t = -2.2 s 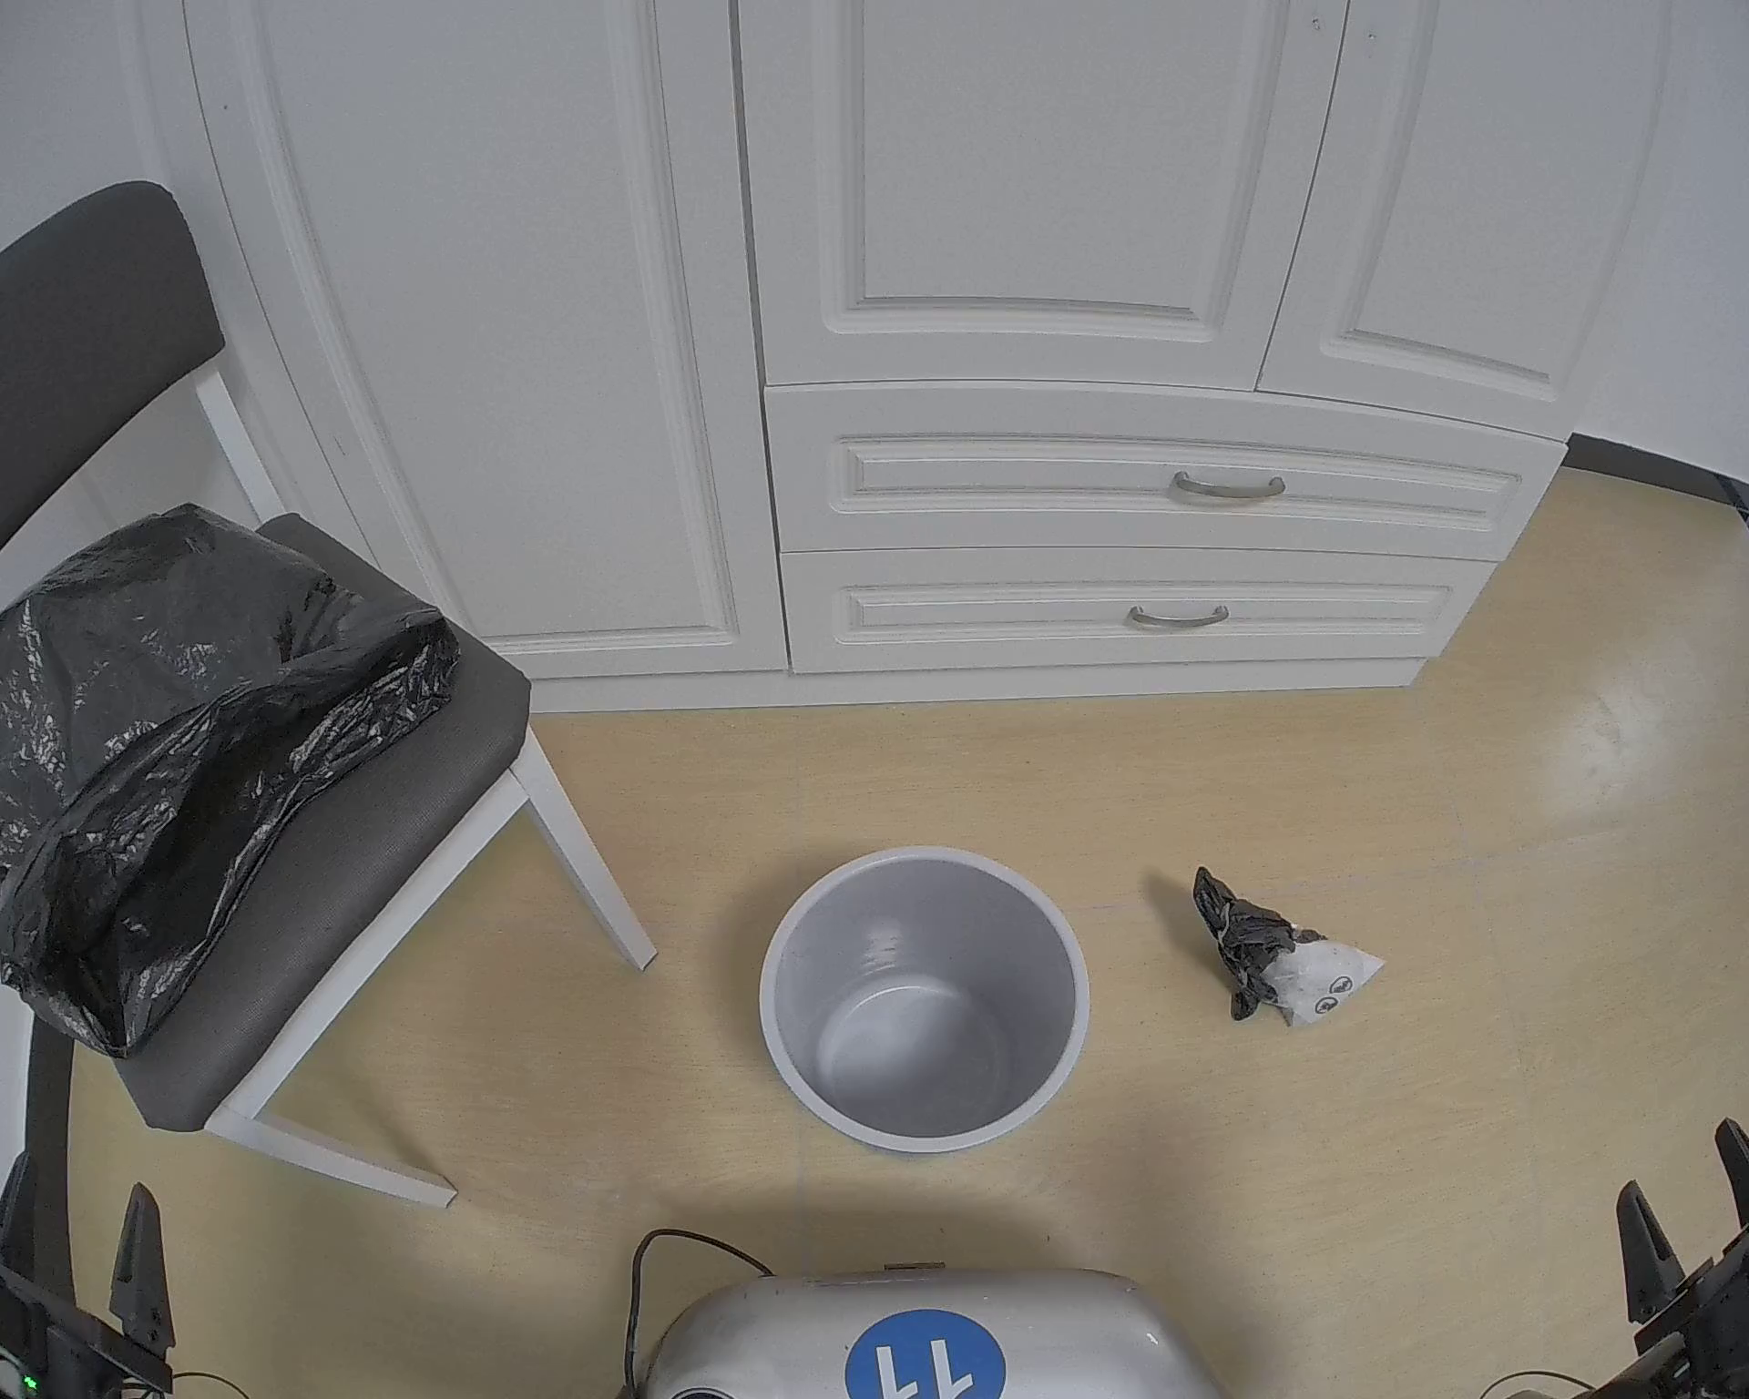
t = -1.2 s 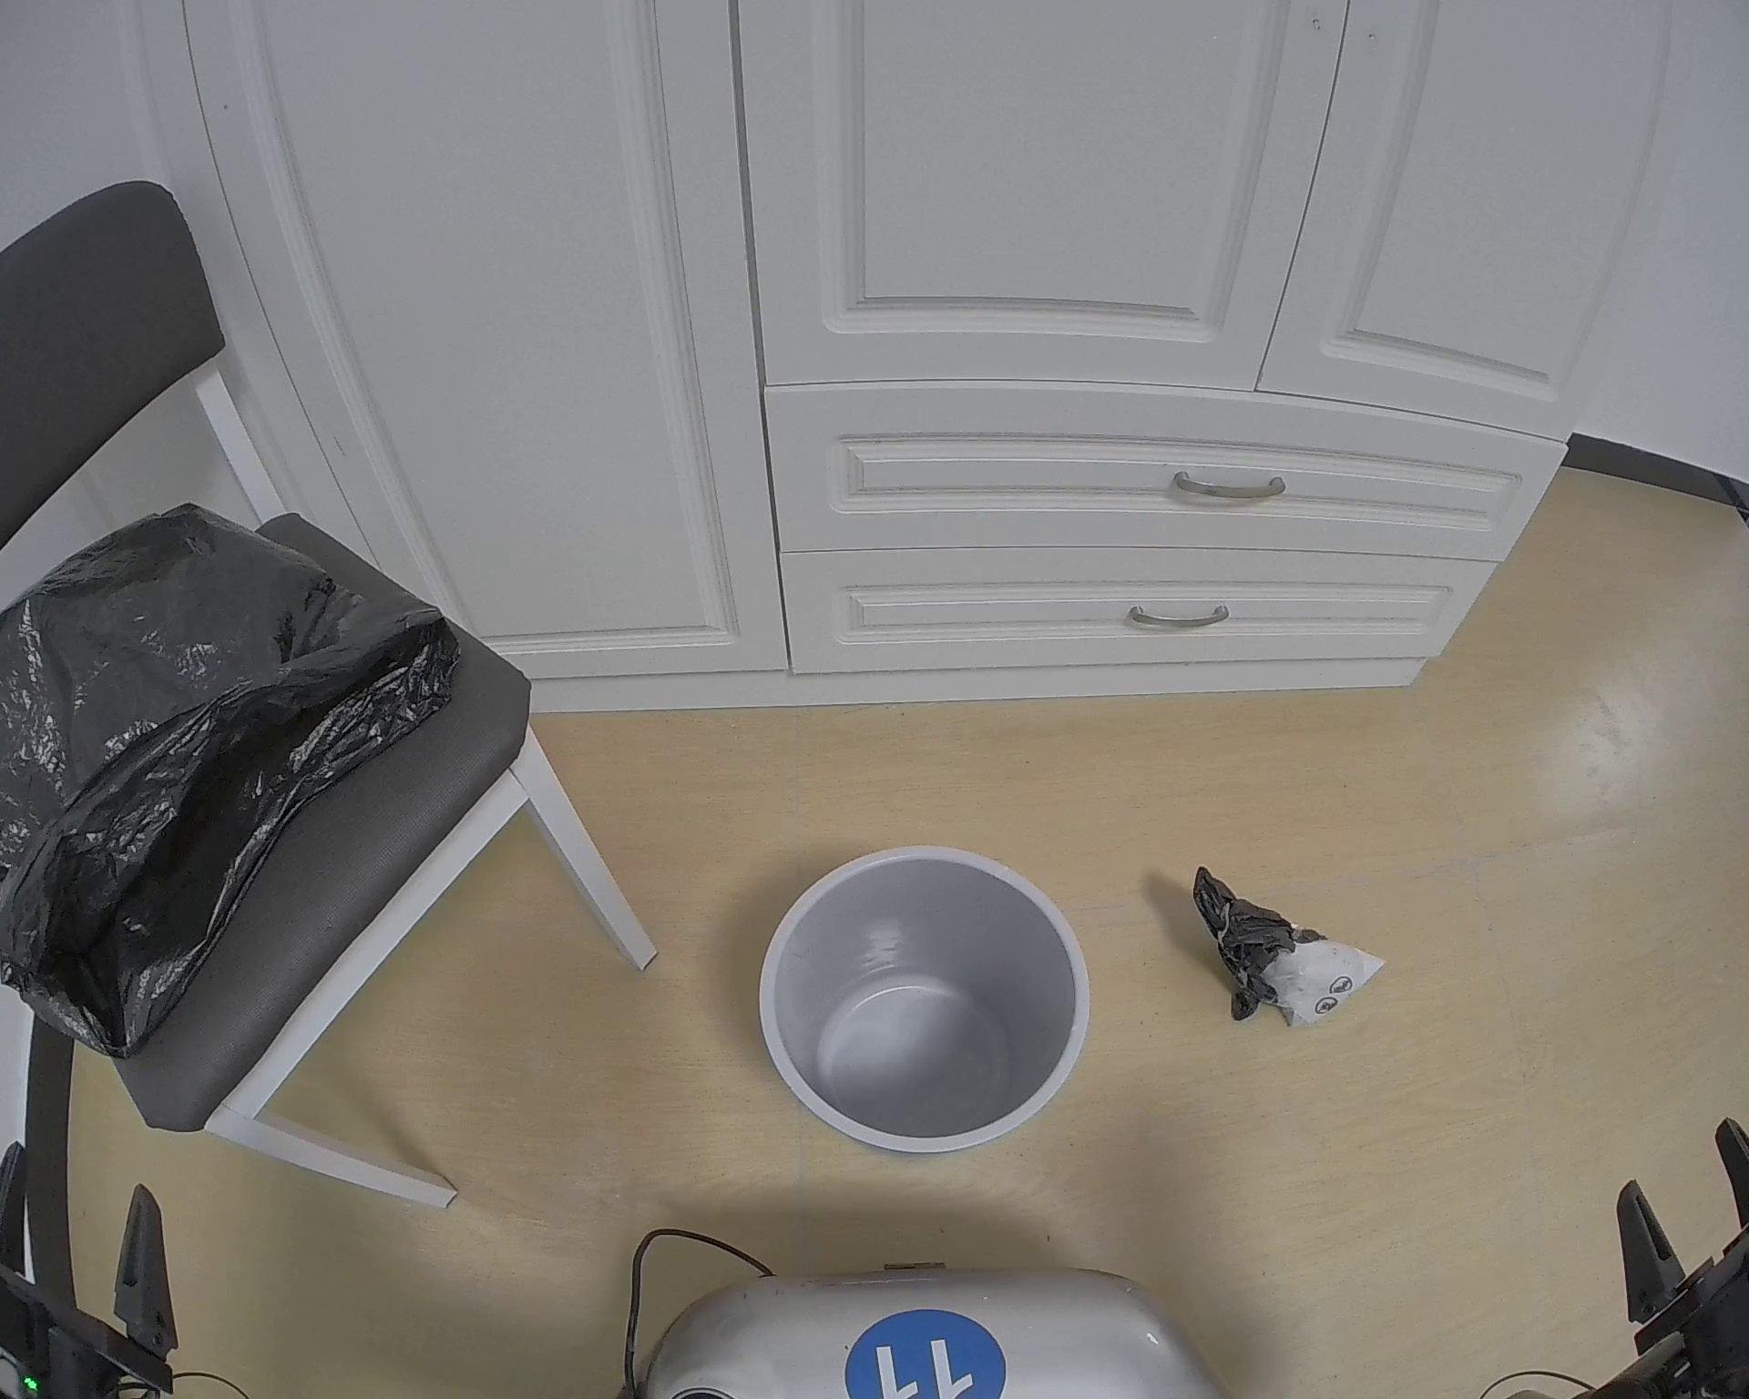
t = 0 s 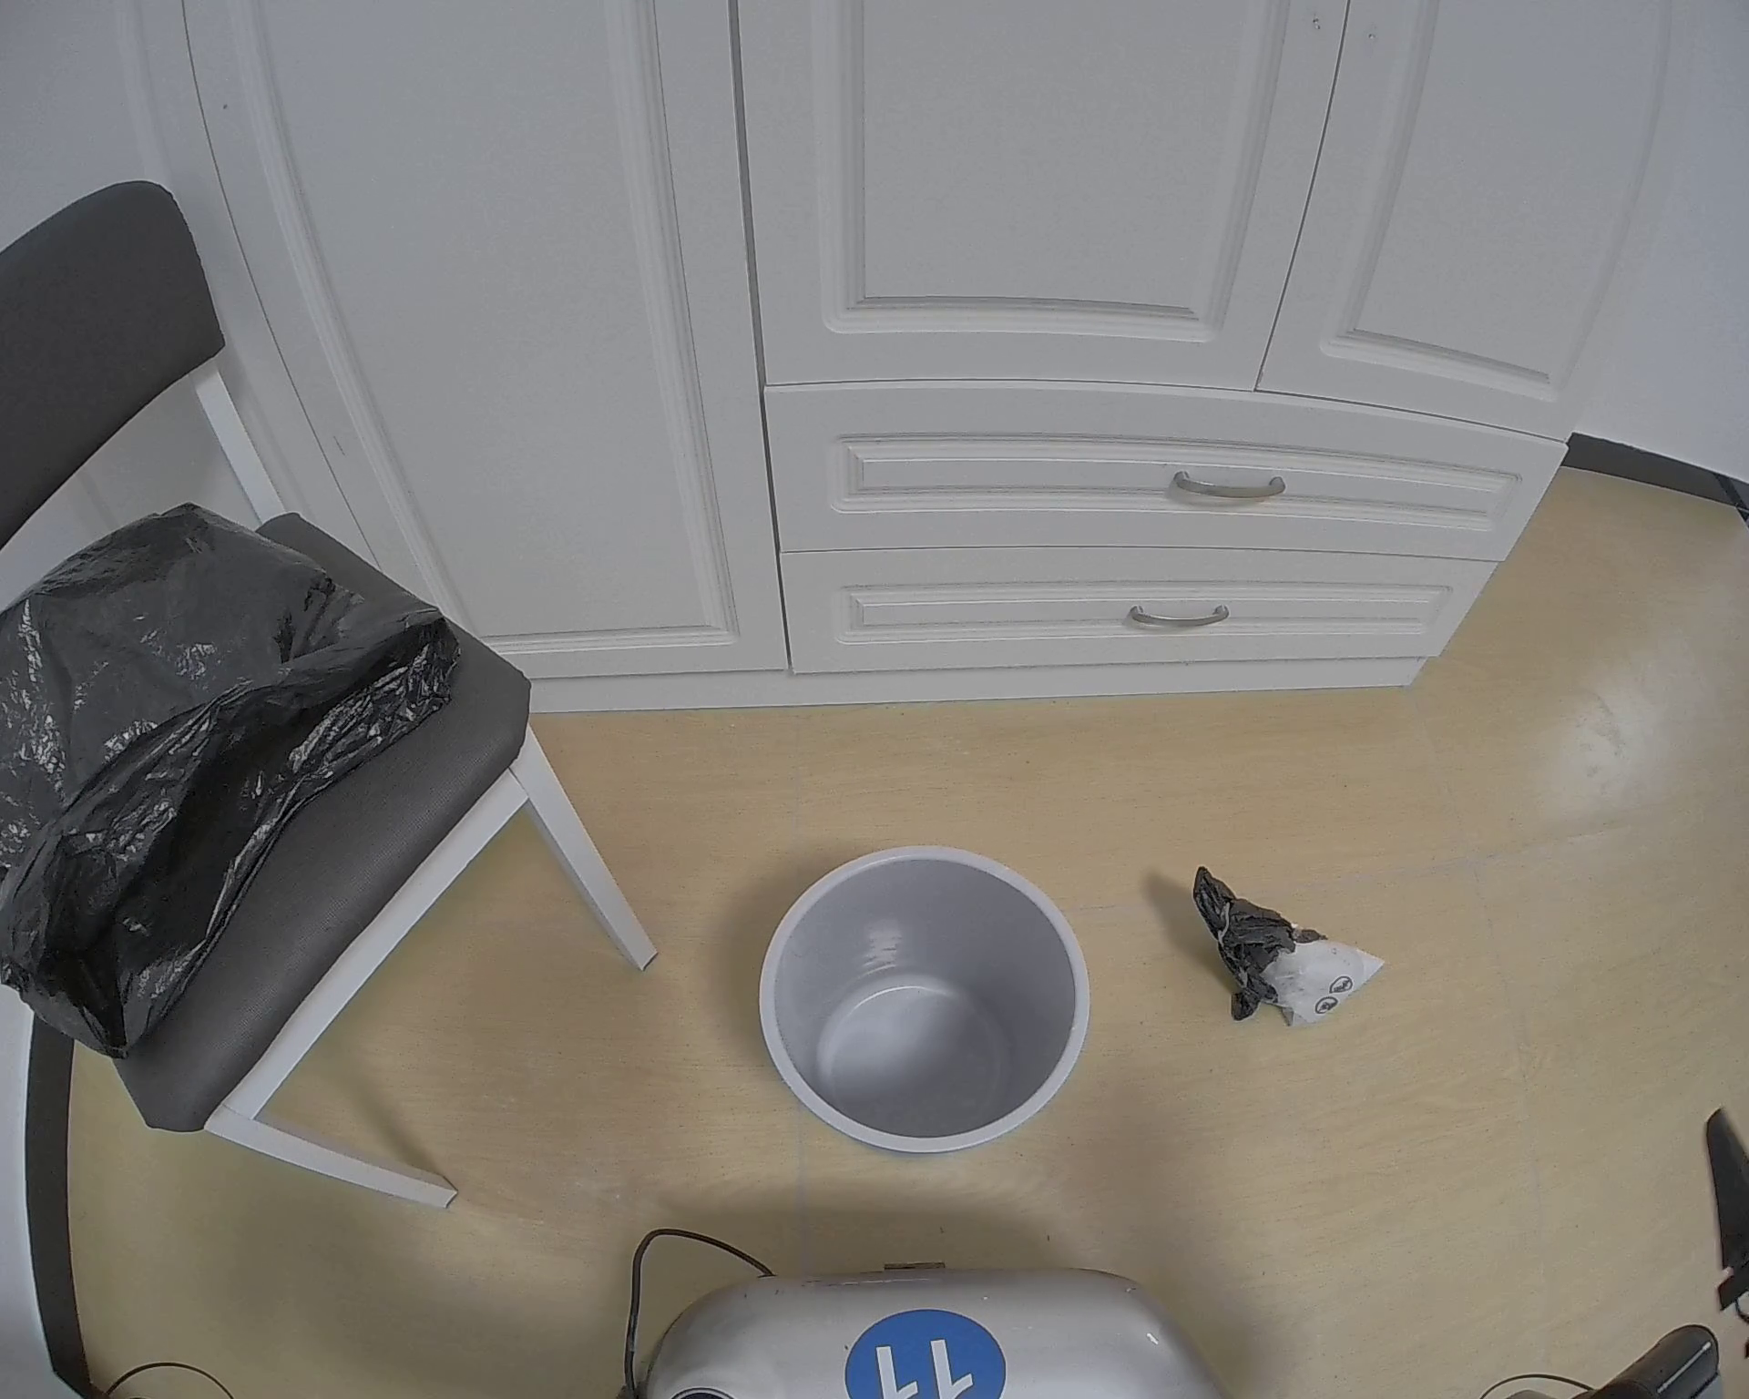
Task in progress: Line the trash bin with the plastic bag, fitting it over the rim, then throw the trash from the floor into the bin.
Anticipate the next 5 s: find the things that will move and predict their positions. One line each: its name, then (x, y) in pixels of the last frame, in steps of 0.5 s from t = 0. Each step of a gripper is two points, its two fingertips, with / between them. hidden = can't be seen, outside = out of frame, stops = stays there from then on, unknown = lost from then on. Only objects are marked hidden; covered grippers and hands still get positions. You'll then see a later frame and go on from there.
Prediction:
robot's left gripper: outside outside outside/(25, 721) outside outside/(55, 951) outside/(68, 949) (17, 944)/(97, 957) outside/(91, 917) outside/(82, 898) (14, 897)/(111, 916) (30, 887)/(129, 909)
robot's right gripper: (1715, 1117)/outside (1741, 879)/outside (1696, 851)/outside (1700, 848)/outside (1664, 872)/(1735, 846) (1637, 895)/(1713, 866) (1638, 908)/(1715, 869) (1639, 910)/(1716, 870) (1632, 923)/(1711, 878) stops

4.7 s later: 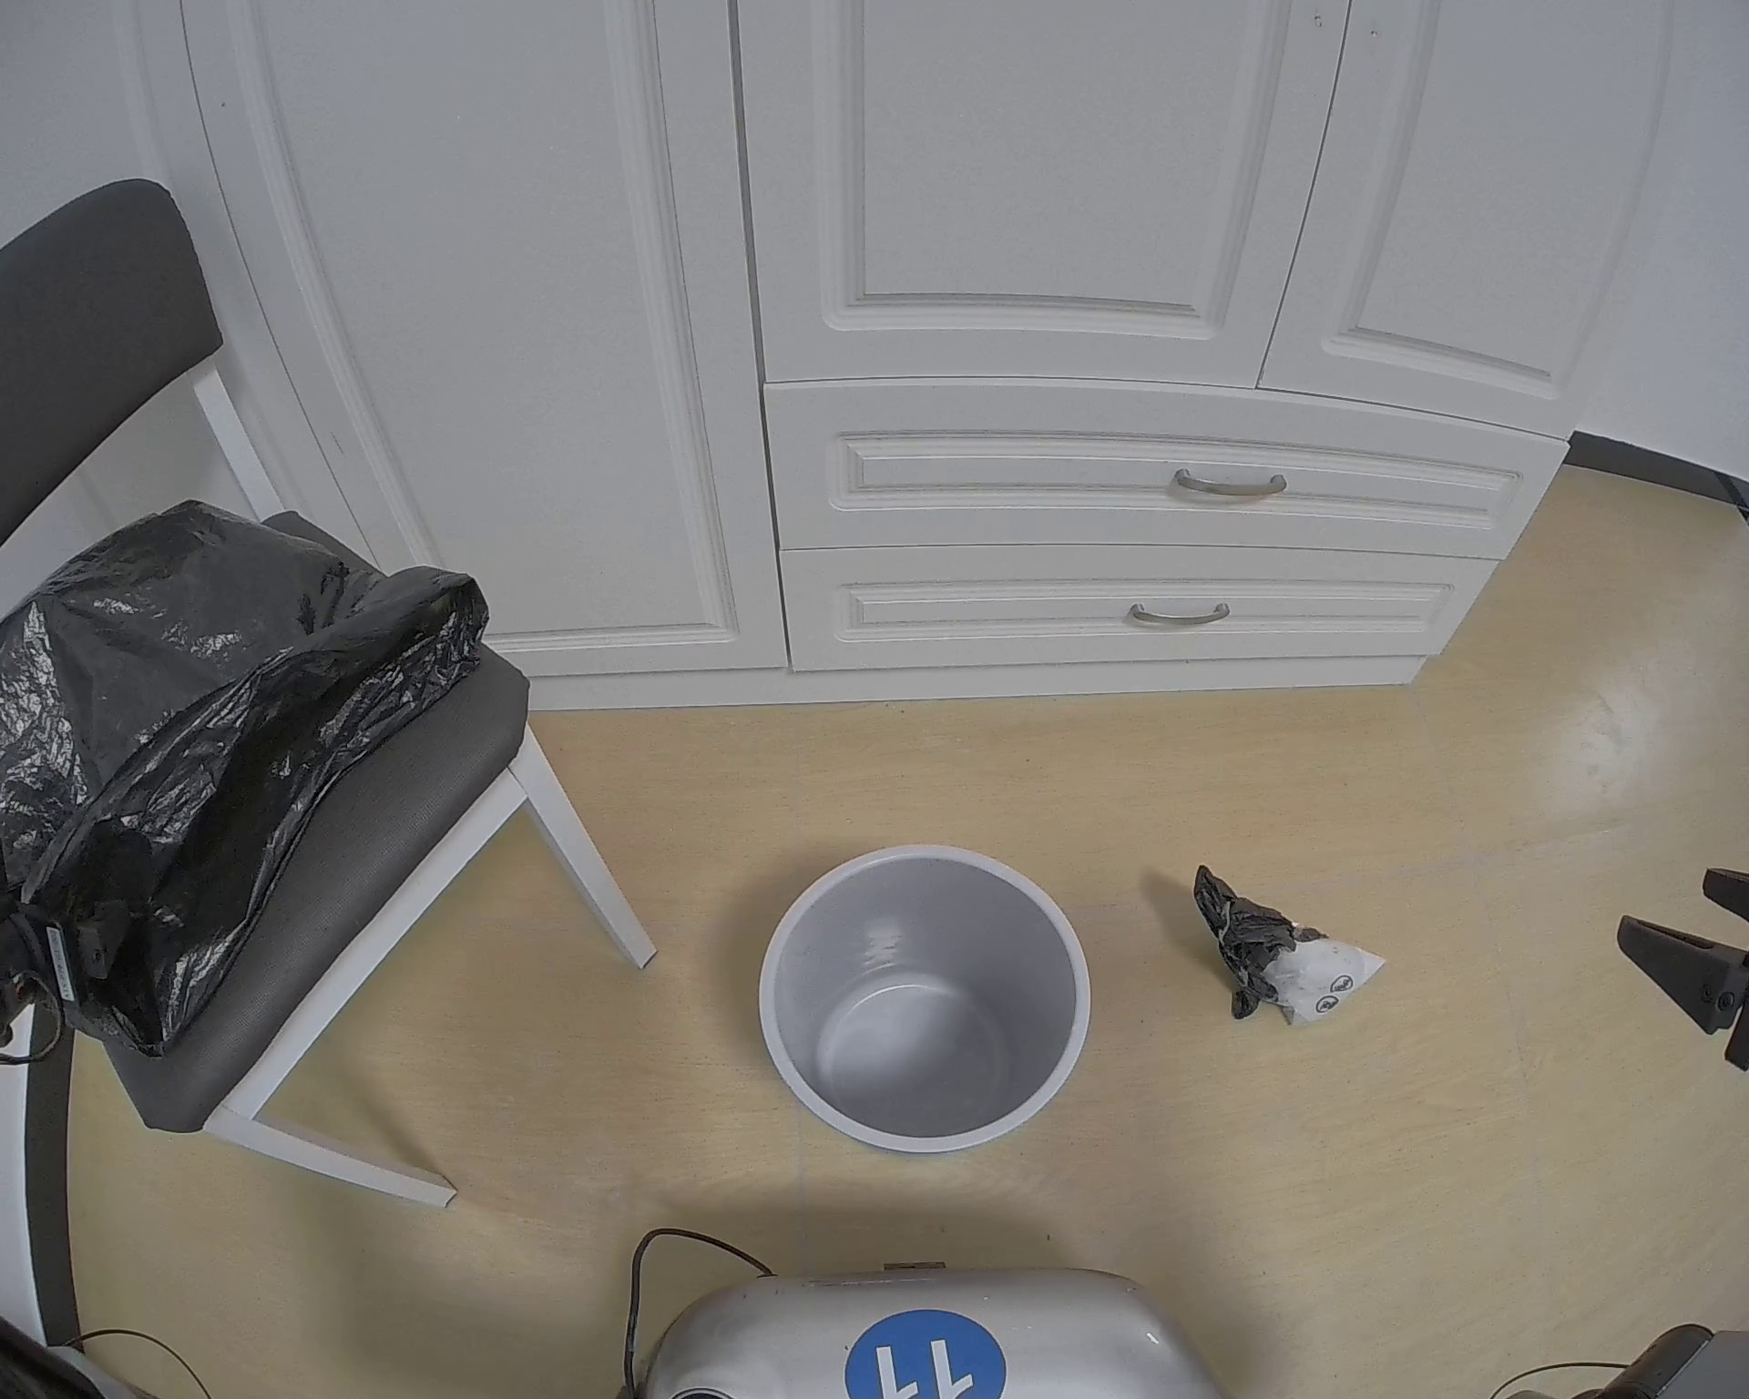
black plastic trash bag: (189, 735) (189, 735) (194, 730) (226, 729) (310, 757) (420, 796) (492, 757) (519, 725) (525, 724) (525, 765) (533, 787)
robot's left gripper: (22, 893)/(119, 912) (38, 886)/(131, 908) (78, 884)/(84, 885) (94, 796)/(99, 796) (166, 725)/(170, 729) (171, 672)/(172, 677) (190, 547)/(194, 545) (266, 513)/(272, 510) (259, 497)/(264, 494) (295, 543)/(301, 541) (347, 593)/(354, 592)
robot's right gripper: (1626, 927)/(1707, 882) (1631, 924)/(1710, 878) (1634, 920)/(1713, 874) (1626, 868)/(1698, 829) (1548, 788)/(1620, 777) (1398, 917)/(1489, 873) (1255, 1000)/(1366, 941) (1178, 983)/(1299, 926) (983, 830)/(1124, 848) (905, 735)/(1023, 803) (936, 802)/(941, 805)

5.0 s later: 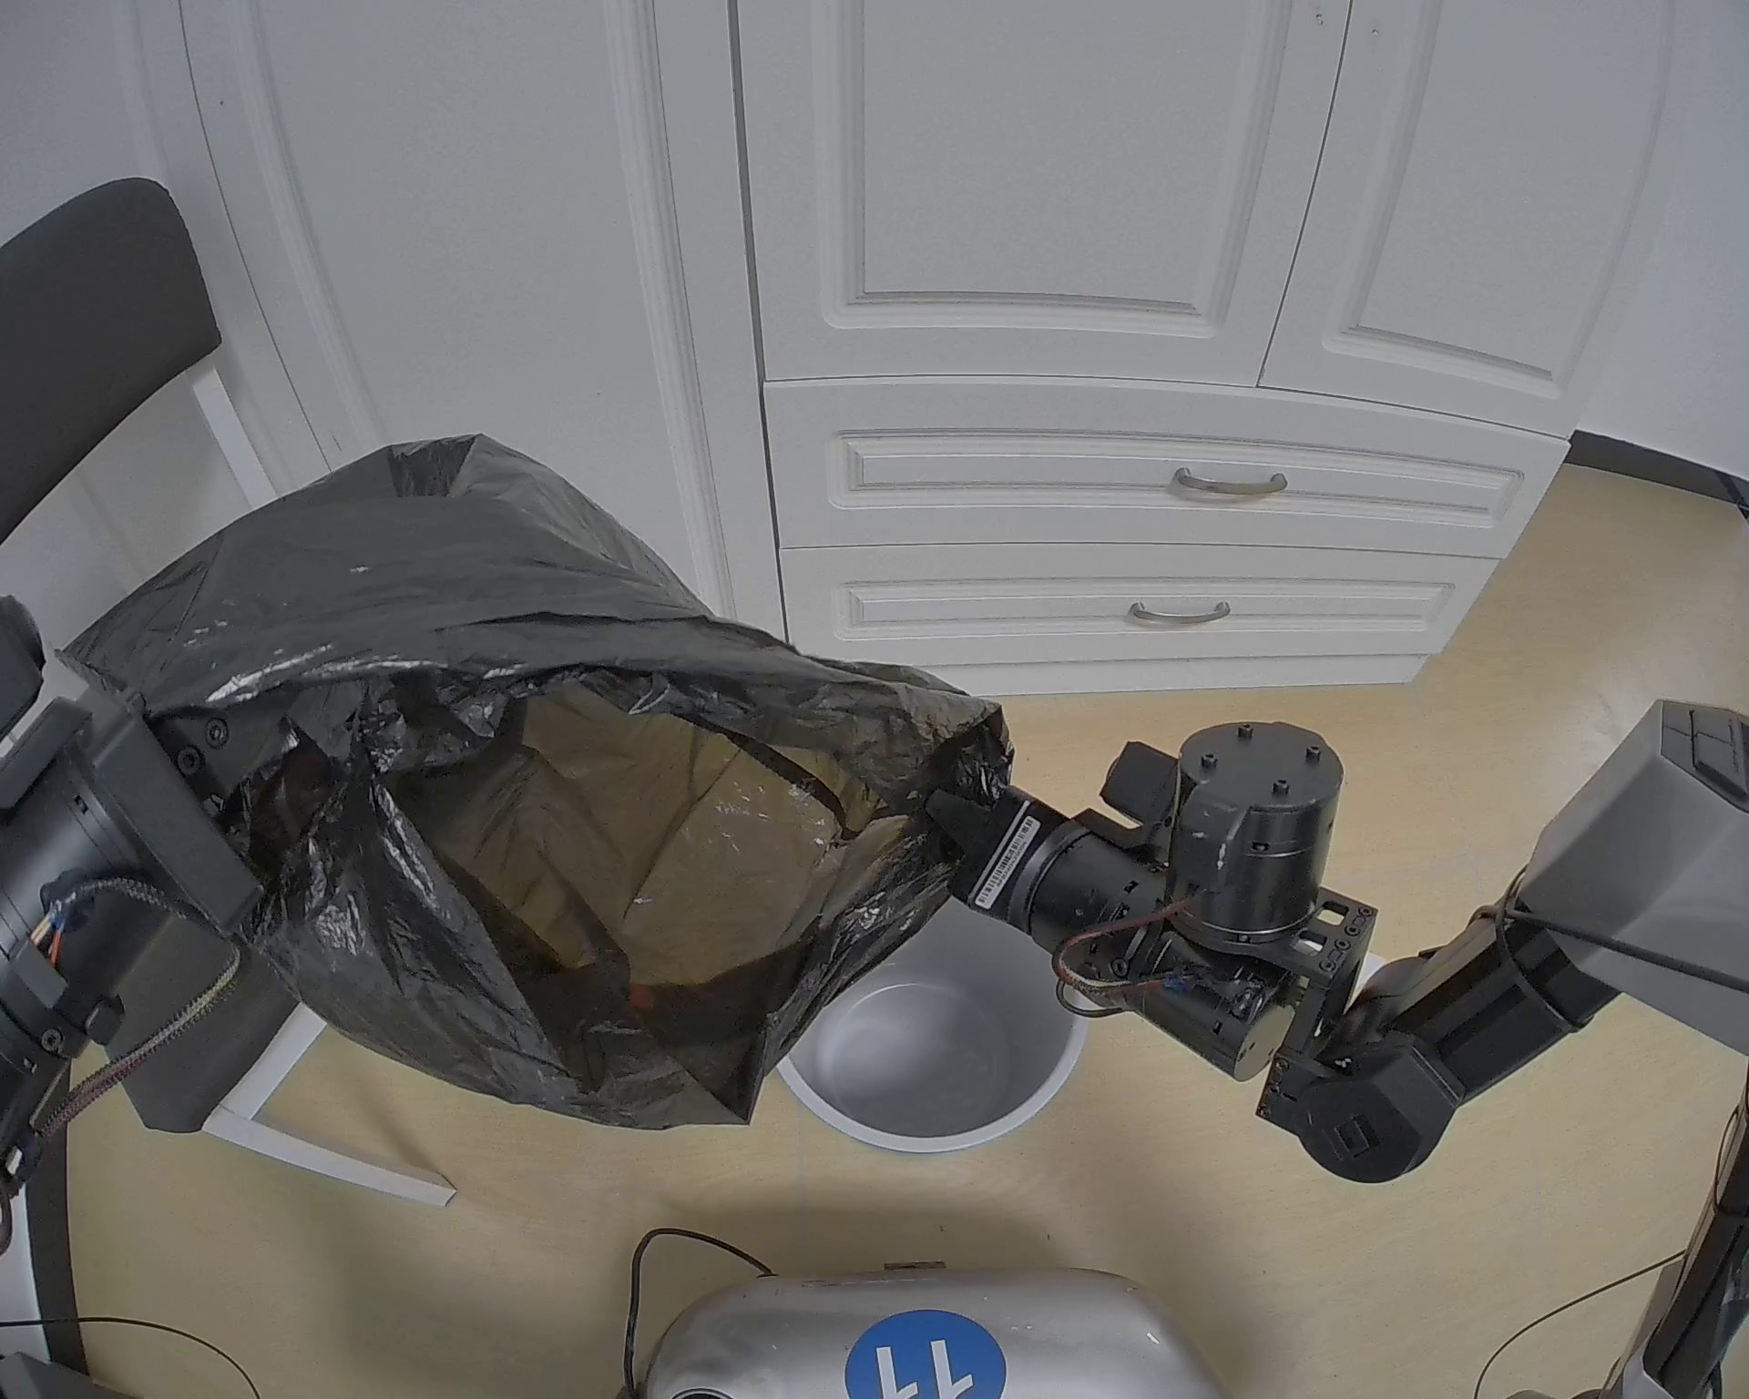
black plastic trash bag: (533, 787) (611, 793) (683, 820) (749, 869) (773, 913) (839, 990) (889, 1052) (877, 1052) (874, 1059) (901, 1047) (924, 978)
robot's left gripper: (347, 593)/(354, 592) (346, 634)/(354, 633) (305, 737)/(315, 740) (347, 781)/(356, 787) (351, 835)/(360, 841) (392, 902)/(401, 909) (460, 989)/(469, 996) (423, 978)/(432, 986) (438, 989)/(447, 996) (470, 971)/(479, 978) (611, 841)/(623, 846)
robot's right gripper: (936, 802)/(941, 805) (999, 768)/(1005, 771) (1071, 730)/(1079, 731) (1251, 757)/(1260, 753) (1378, 868)/(1386, 862) (1442, 922)/(1450, 915) (1474, 942)/(1481, 934) (1448, 967)/(1455, 959) (1421, 991)/(1427, 983) (1386, 955)/(1394, 947) (1318, 886)/(1326, 879)

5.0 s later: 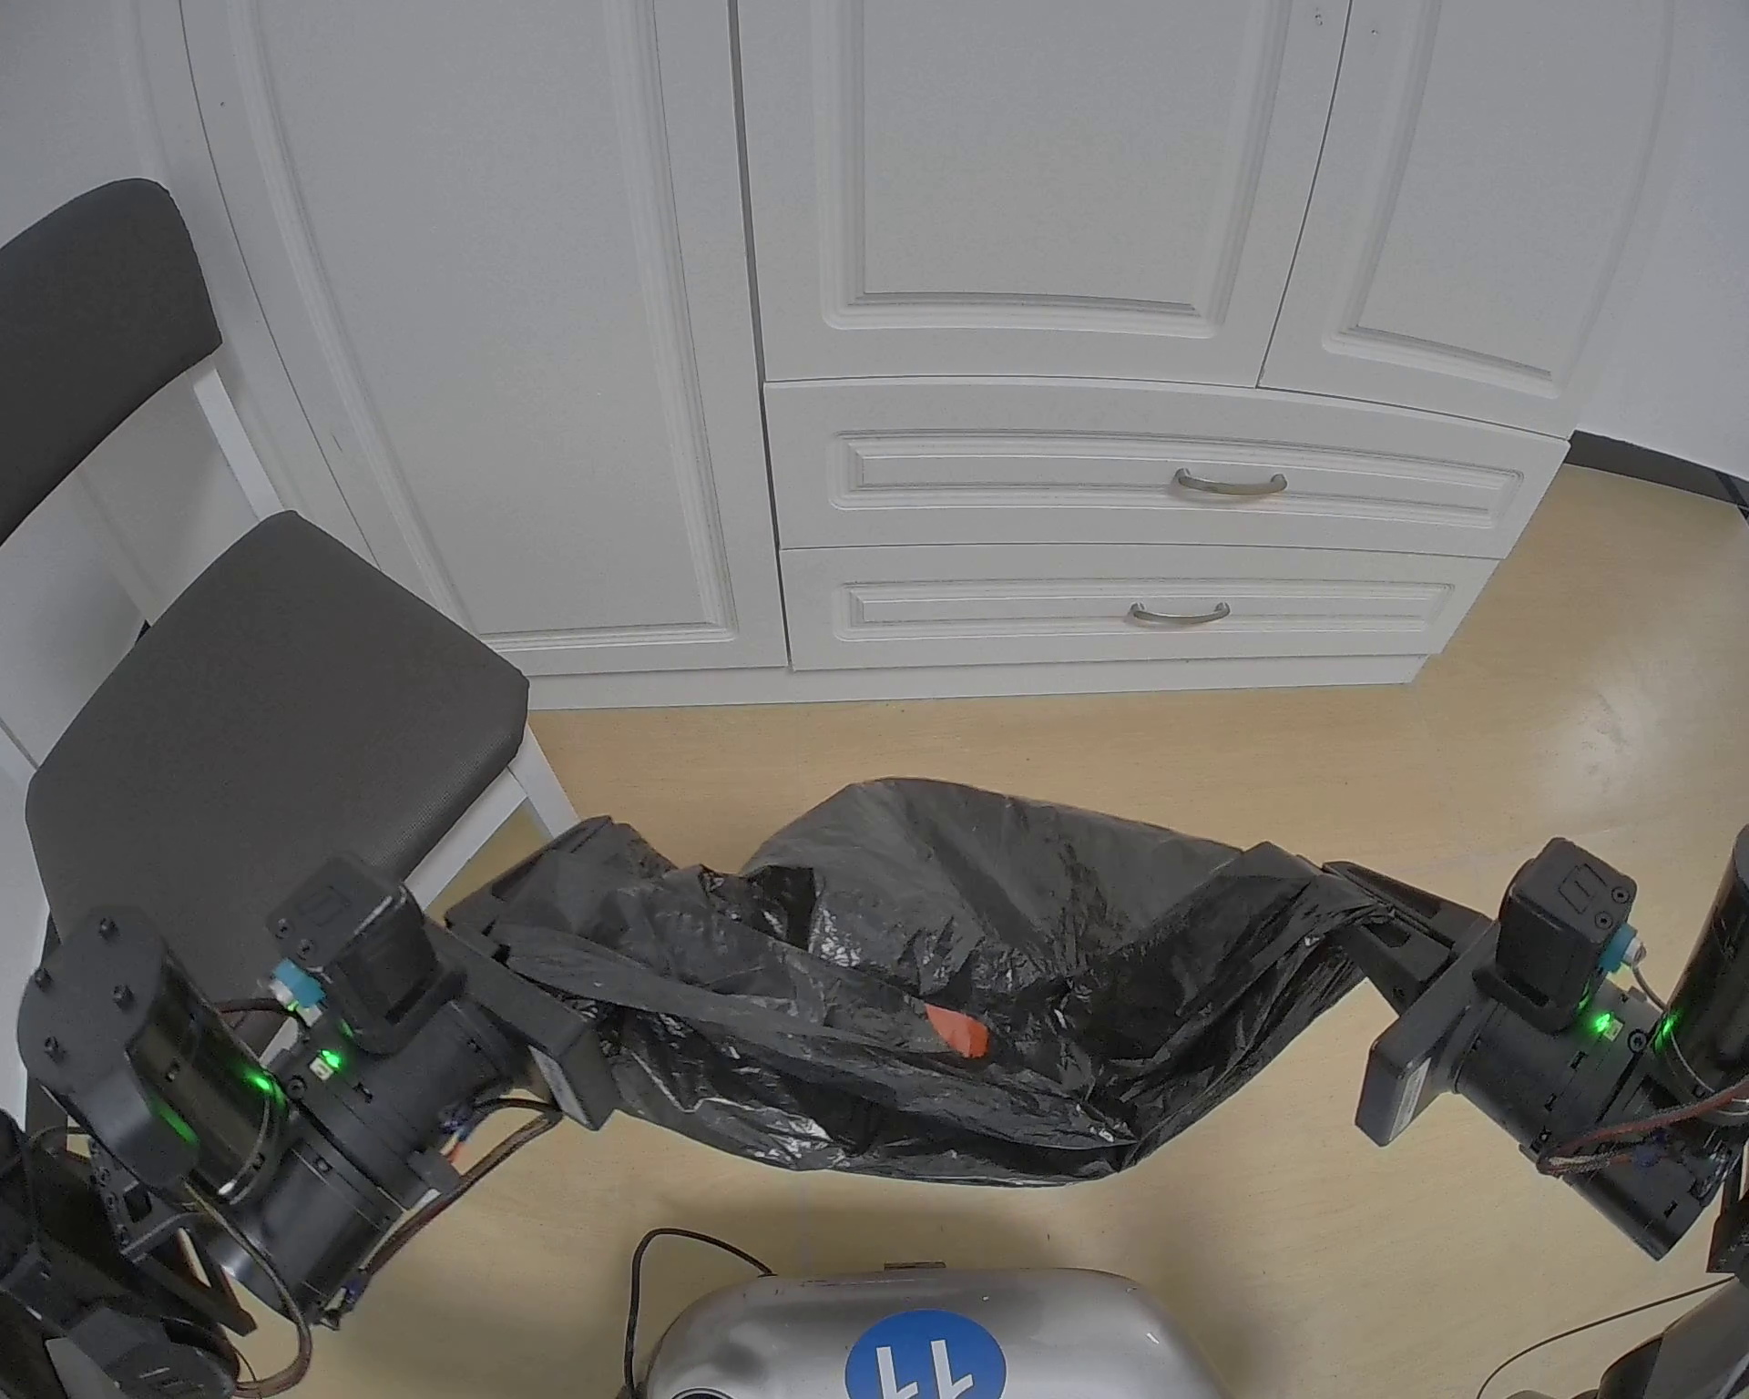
black plastic trash bag: (924, 978) (973, 962) (950, 984) (948, 981) (957, 954) (967, 926) (991, 931) (1038, 920) (1086, 903) (1027, 939) (936, 985)
robot's left gripper: (611, 841)/(623, 846) (716, 932)/(727, 938) (698, 957)/(709, 962) (698, 962)/(709, 967) (717, 909)/(728, 913) (724, 860)/(735, 861) (737, 854)/(748, 855) (792, 825)/(803, 825) (856, 853)/(868, 854) (736, 905)/(746, 906) (617, 981)/(627, 984)
robot's right gripper: (1318, 886)/(1326, 879) (1170, 850)/(1180, 844) (1077, 911)/(1088, 905) (1058, 903)/(1068, 896) (1038, 877)/(1049, 871) (1042, 855)/(1054, 848) (1058, 868)/(1070, 861) (1105, 880)/(1117, 871) (1155, 867)/(1167, 857) (1033, 947)/(1044, 938) (845, 984)/(856, 978)

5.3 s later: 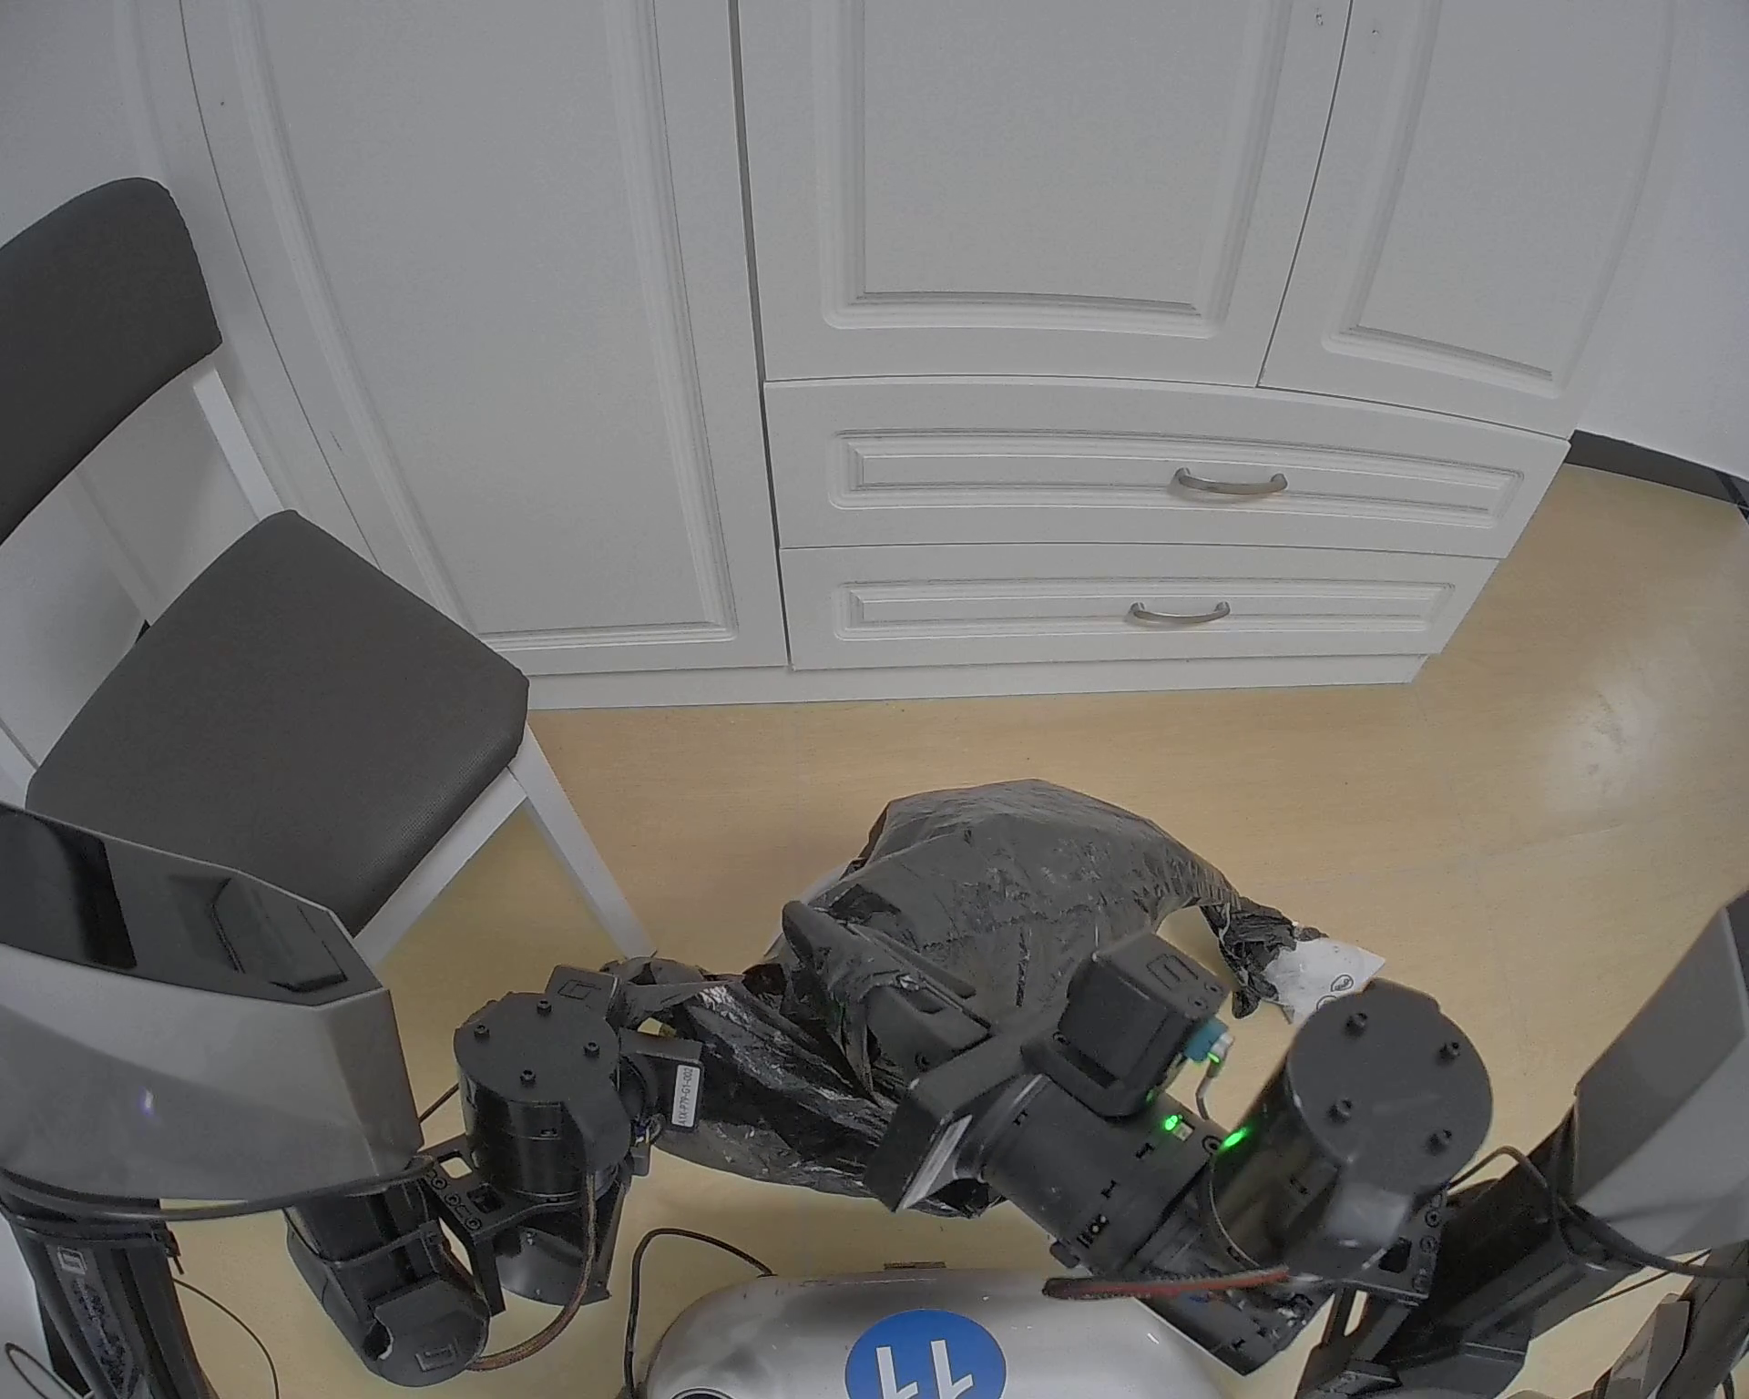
robot's left gripper: (616, 976)/(625, 978) (641, 1000)/(650, 1001) (617, 998)/(625, 999) (609, 997)/(616, 998) (650, 1000)/(659, 1001) (649, 986)/(657, 986) (664, 986)/(672, 985) (665, 1019)/(767, 1006) (677, 1038)/(795, 1005) (680, 1052)/(800, 1023) (701, 1038)/(822, 1000)
robot's right gripper: (837, 944)/(847, 940) (810, 918)/(818, 917) (775, 925)/(798, 925) (726, 925)/(880, 920) (746, 936)/(894, 932) (772, 934)/(915, 944) (795, 952)/(943, 980) (783, 899)/(931, 946) (789, 908)/(933, 963) (805, 885)/(943, 944) (813, 869)/(948, 933)

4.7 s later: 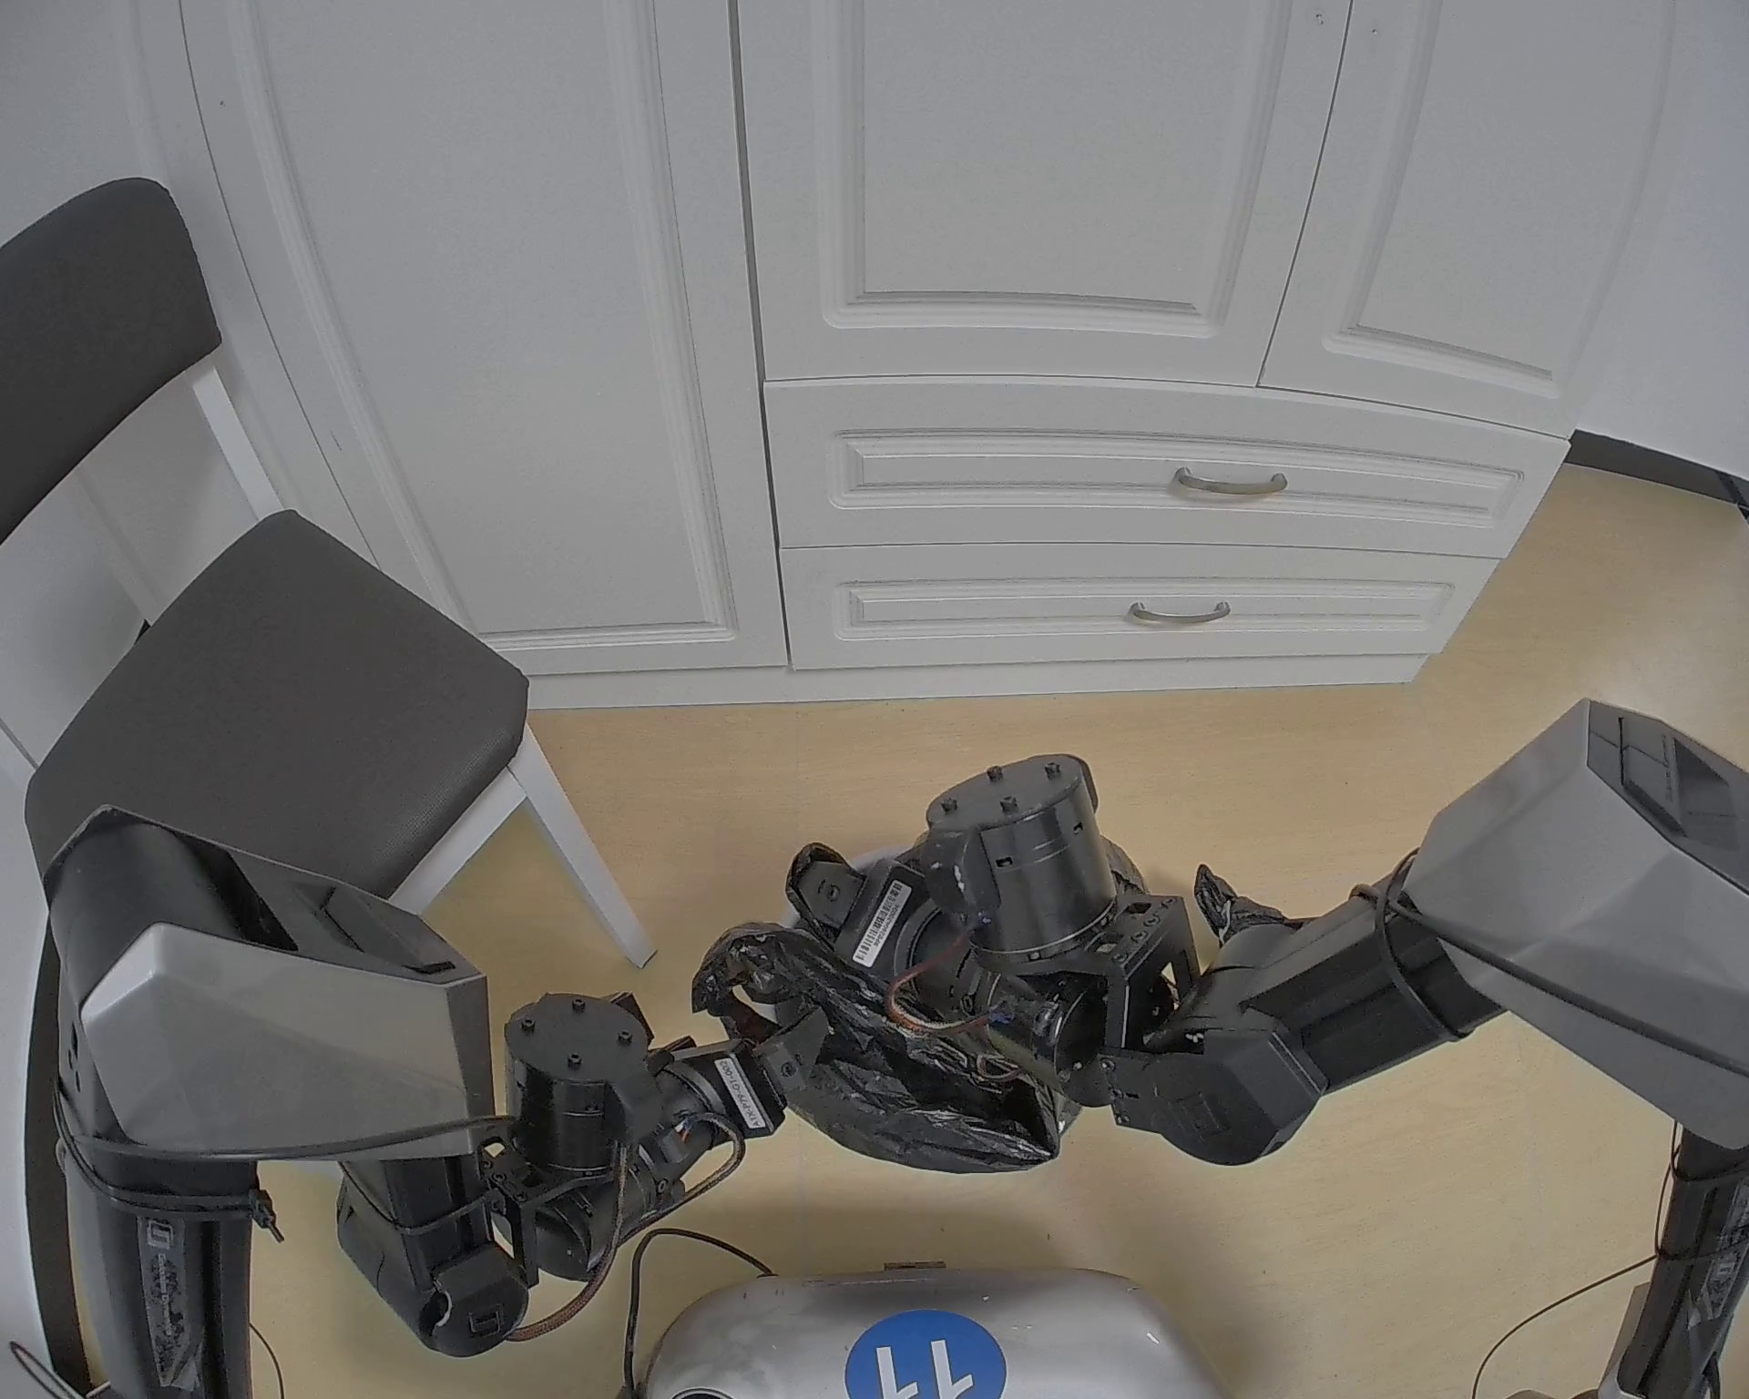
robot's left gripper: (692, 1048)/(816, 1020) (722, 1041)/(839, 999) (746, 1014)/(855, 958) (752, 996)/(864, 939) (758, 1010)/(873, 955) (756, 1017)/(871, 960) (776, 1016)/(893, 959) (801, 993)/(911, 933) (802, 981)/(898, 924) (824, 947)/(830, 943) (801, 953)/(807, 950)
robot's right gripper: (810, 873)/(946, 936) (814, 868)/(948, 932) (812, 868)/(948, 932) (818, 863)/(951, 929) (814, 855)/(940, 946) (817, 847)/(940, 939) (807, 852)/(925, 950) (796, 848)/(916, 949) (787, 864)/(910, 963) (791, 877)/(918, 969) (836, 886)/(982, 958)

